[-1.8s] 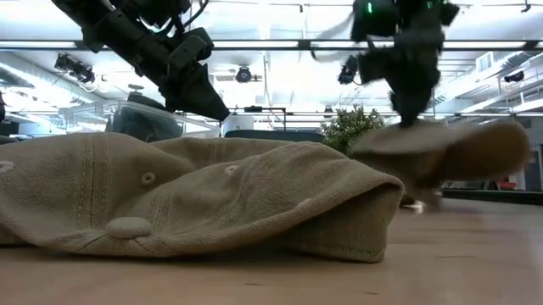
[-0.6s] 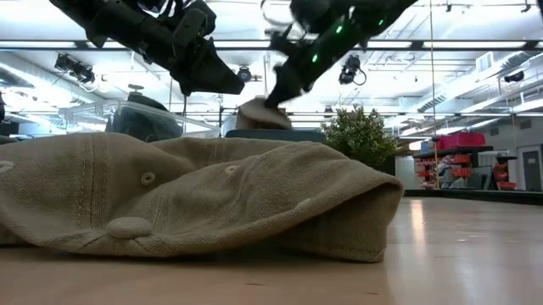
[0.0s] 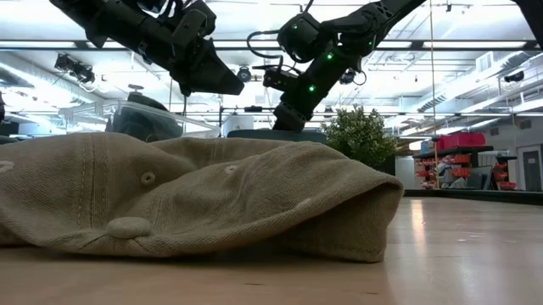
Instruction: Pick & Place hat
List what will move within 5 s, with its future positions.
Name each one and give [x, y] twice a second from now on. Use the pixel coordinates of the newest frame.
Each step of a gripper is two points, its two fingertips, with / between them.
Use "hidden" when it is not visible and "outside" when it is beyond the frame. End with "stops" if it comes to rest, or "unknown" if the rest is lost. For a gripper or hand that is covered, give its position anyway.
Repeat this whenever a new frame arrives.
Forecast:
tan baseball cap: [190, 197] [190, 197] [190, 197] [190, 197] [218, 189] [252, 180] [270, 161] [275, 105] [276, 108] [273, 136] [271, 149]
robot's left gripper: [241, 92]/[243, 87] [238, 96]/[240, 92] [222, 76]/[222, 70] [218, 67]/[217, 60] [218, 66]/[217, 58] [217, 67]/[216, 60] [217, 68]/[216, 61] [217, 69]/[215, 61] stops
robot's right gripper: [270, 139]/[271, 138] [269, 120]/[271, 114] [293, 66]/[286, 71] [235, 85]/[229, 93] [230, 180]/[226, 179] [260, 160]/[259, 160] [279, 119]/[279, 119] [292, 53]/[292, 53] [282, 84]/[282, 84] [279, 123]/[279, 123] [285, 133]/[283, 129]

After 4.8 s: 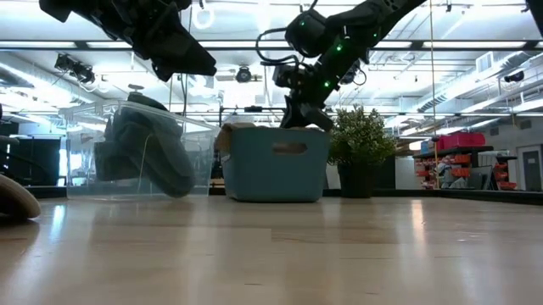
tan baseball cap: [271, 148] [271, 151] [270, 154] [272, 157] [276, 159] stops
beige baseball cap: [4, 197] [4, 197] [4, 197] [4, 197] [4, 197] [4, 197] [5, 197] [7, 198] [21, 190] [168, 142] [249, 108]
robot's left gripper: [215, 72]/[214, 65] [215, 72]/[214, 65] [216, 70]/[215, 63] [215, 72]/[214, 65] [218, 62]/[218, 54] [114, 68]/[119, 54] outside outside outside [150, 111]/[150, 111] [225, 90]/[225, 90]
robot's right gripper: [280, 135]/[279, 134] [277, 123]/[275, 116] [232, 108]/[232, 108] [257, 155]/[257, 155] [262, 139]/[262, 138] [264, 110]/[266, 108] [264, 109]/[264, 106] [264, 109]/[264, 106] [255, 98]/[253, 96] [244, 42]/[233, 47] [232, 68]/[226, 70]

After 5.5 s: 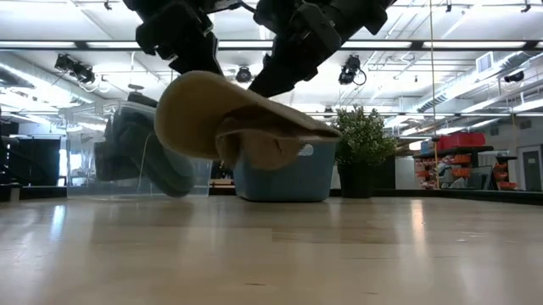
beige baseball cap: [240, 123] [253, 124] [276, 130] [296, 94] [279, 104] [275, 140] [277, 145] [278, 145] [284, 148] [289, 152] [293, 154]
blue plastic basket: [283, 165] [283, 165] [283, 165] [283, 165] [283, 165] [283, 165] [283, 165] [284, 165] [288, 165] [292, 165] [294, 165]
robot's left gripper: [230, 100]/[230, 100] [248, 86]/[248, 86] [244, 90]/[246, 90] [242, 93]/[246, 91] [243, 93]/[247, 91] [239, 96]/[243, 95] [238, 97]/[242, 96] [236, 98]/[241, 97] [236, 98]/[241, 97] [236, 98]/[241, 97] [236, 86]/[241, 83]
robot's right gripper: [247, 95]/[244, 100] [251, 100]/[249, 104] [272, 125]/[272, 125] [294, 52]/[294, 52] [284, 89]/[283, 89] [288, 133]/[288, 133] [292, 140]/[290, 137] [295, 131]/[290, 123] [259, 91]/[259, 88] [268, 145]/[268, 145] [268, 127]/[268, 127]

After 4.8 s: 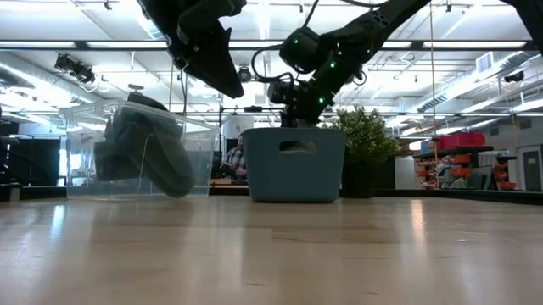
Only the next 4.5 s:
robot's left gripper: [236, 96]/[241, 95] [221, 37]/[226, 30] [167, 46]/[169, 38] [142, 76]/[142, 68] [137, 85]/[136, 77] [138, 86]/[136, 79] [136, 83]/[131, 76] [127, 77]/[115, 71] stops
robot's right gripper: [275, 149]/[275, 149] [275, 63]/[275, 63] [334, 2]/[334, 2] [375, 41]/[375, 42] [392, 57]/[392, 57] [398, 77]/[398, 78] [399, 86]/[399, 86] [401, 91]/[401, 91] [403, 86]/[403, 86] [414, 104]/[414, 104]

